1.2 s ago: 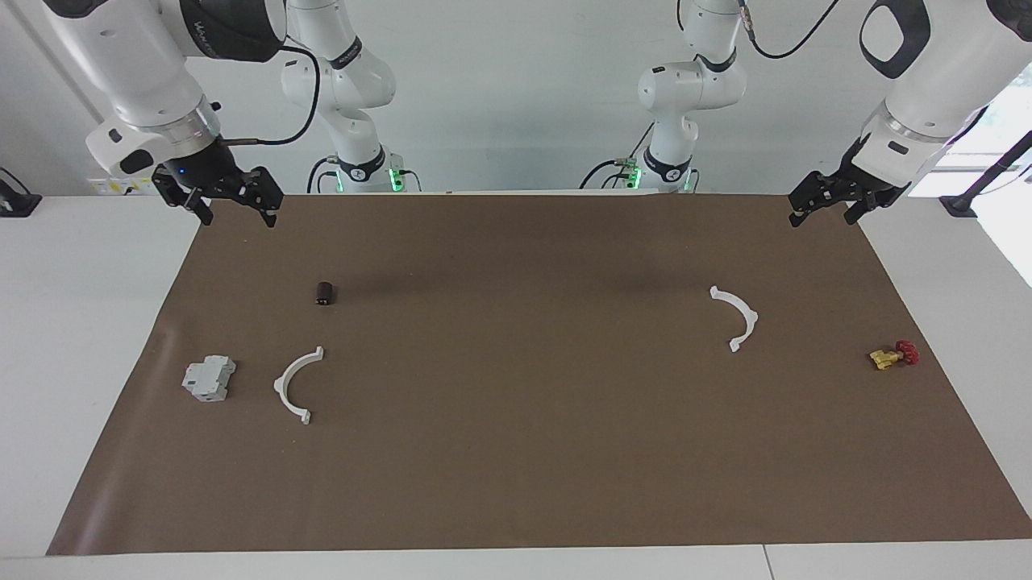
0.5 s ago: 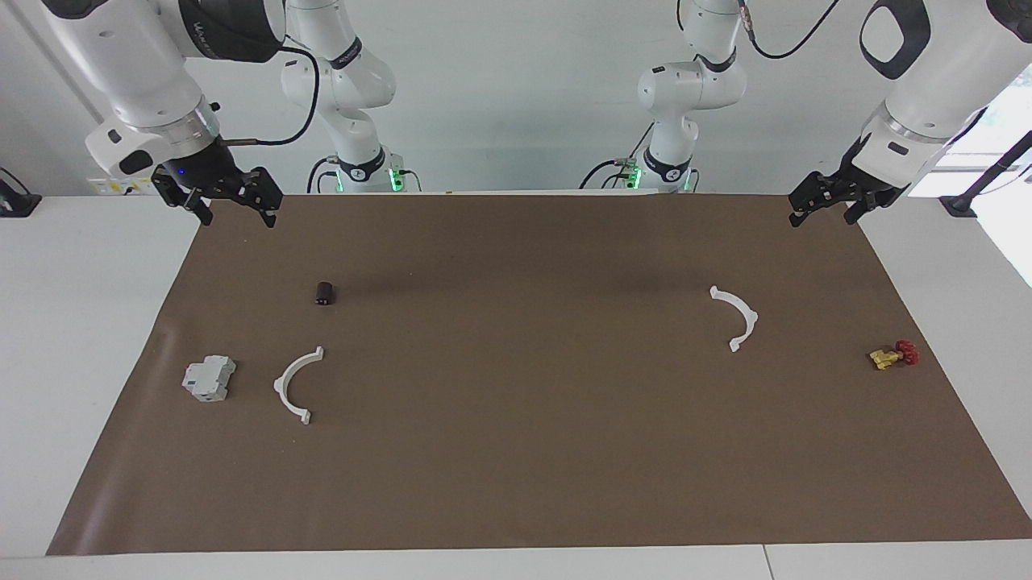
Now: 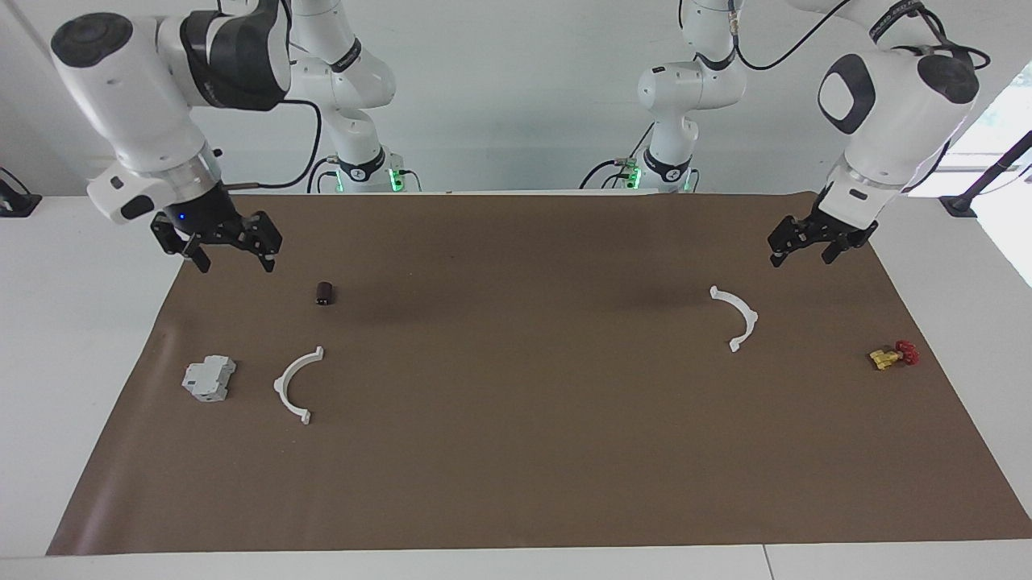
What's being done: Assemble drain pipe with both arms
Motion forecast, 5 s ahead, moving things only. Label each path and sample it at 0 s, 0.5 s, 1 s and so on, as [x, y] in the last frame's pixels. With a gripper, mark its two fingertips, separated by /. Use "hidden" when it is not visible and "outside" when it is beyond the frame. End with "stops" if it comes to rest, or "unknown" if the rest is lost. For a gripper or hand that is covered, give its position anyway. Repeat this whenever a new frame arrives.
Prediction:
white half-ring pipe clamp: [295, 383] [295, 383] [295, 383] [295, 383] [298, 382] [324, 377] [390, 371] [456, 364] [476, 362] stops
white half-ring pipe clamp: [737, 317] [737, 317] [737, 317] [737, 317] [737, 317] [735, 318] [727, 319] [718, 320] [655, 337] [574, 360] [549, 365]
robot's left gripper: [778, 265]/[825, 261] [745, 311]/[787, 309] [735, 322]/[774, 321] [738, 320]/[773, 320] [745, 321]/[761, 321] [756, 320]/[765, 320] [783, 308]/[793, 308] [752, 317]/[763, 316] [668, 339]/[679, 339] [581, 363]/[592, 363] [557, 368]/[567, 367]
robot's right gripper: [208, 268]/[267, 268] [237, 370]/[289, 366] [254, 387]/[291, 382] [266, 388]/[292, 384] [280, 387]/[290, 385] [423, 363]/[434, 363] [456, 369]/[466, 368] [455, 368]/[465, 367] [419, 368]/[460, 365] [282, 284]/[339, 284] [238, 225]/[297, 226]

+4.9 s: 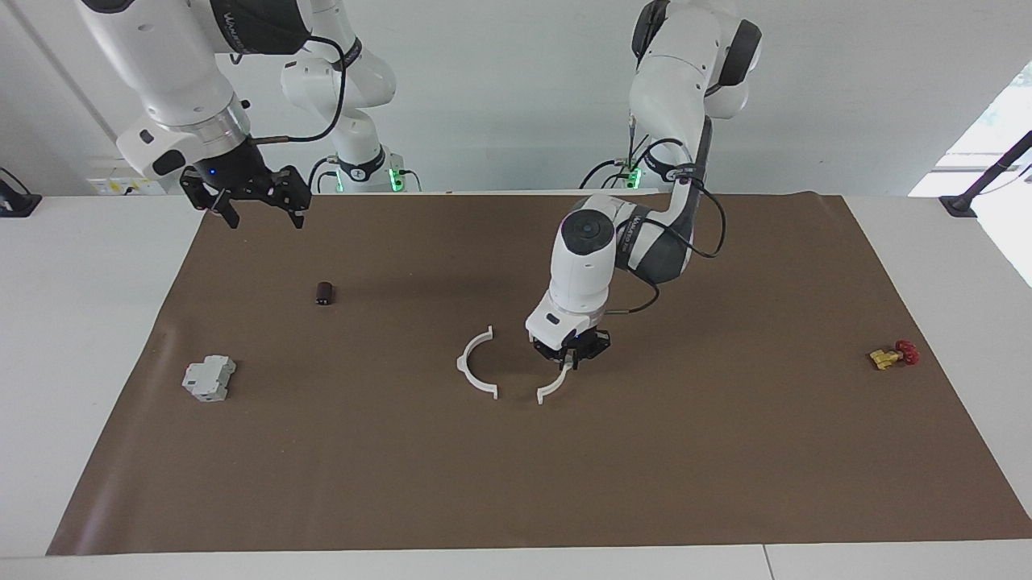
white half-ring pipe clamp: [553, 364] [532, 368] [520, 366] stops
robot's left gripper: [560, 368]/[570, 367] [535, 372]/[545, 371] [524, 365]/[534, 365] [522, 364]/[532, 364] [520, 368]/[533, 368] [509, 361]/[554, 361] [573, 339]/[619, 334] [689, 316]/[735, 306] [780, 275]/[828, 267] [815, 232]/[866, 227] [809, 226]/[860, 221]
robot's right gripper: [237, 224]/[297, 224] [239, 235]/[297, 236] [238, 229]/[295, 230] [233, 235]/[291, 235] [226, 237]/[284, 237] stops

